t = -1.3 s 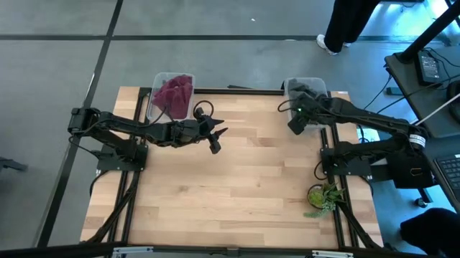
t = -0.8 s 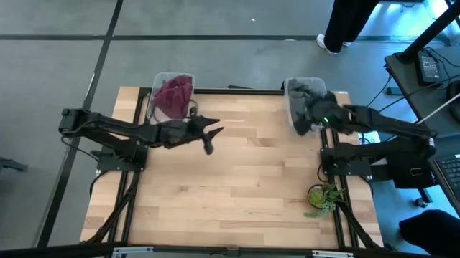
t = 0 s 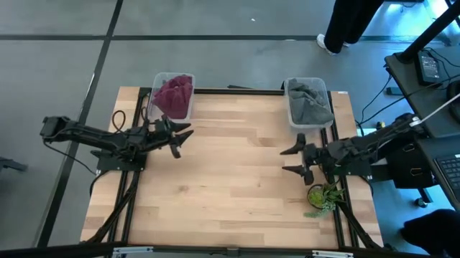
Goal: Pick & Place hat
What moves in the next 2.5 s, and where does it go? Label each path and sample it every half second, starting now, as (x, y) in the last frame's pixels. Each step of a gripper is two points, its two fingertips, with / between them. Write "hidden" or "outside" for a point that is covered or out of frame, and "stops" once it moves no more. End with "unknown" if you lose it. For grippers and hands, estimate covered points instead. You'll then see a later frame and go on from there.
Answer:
robot's left gripper: (192, 124)/(194, 130) (183, 124)/(186, 129) (176, 123)/(178, 128) (178, 126)/(180, 132) stops
robot's right gripper: (282, 167)/(280, 154) (284, 166)/(282, 154) (289, 164)/(287, 151) (292, 163)/(290, 150) (292, 163)/(289, 150) (290, 153)/(291, 140)

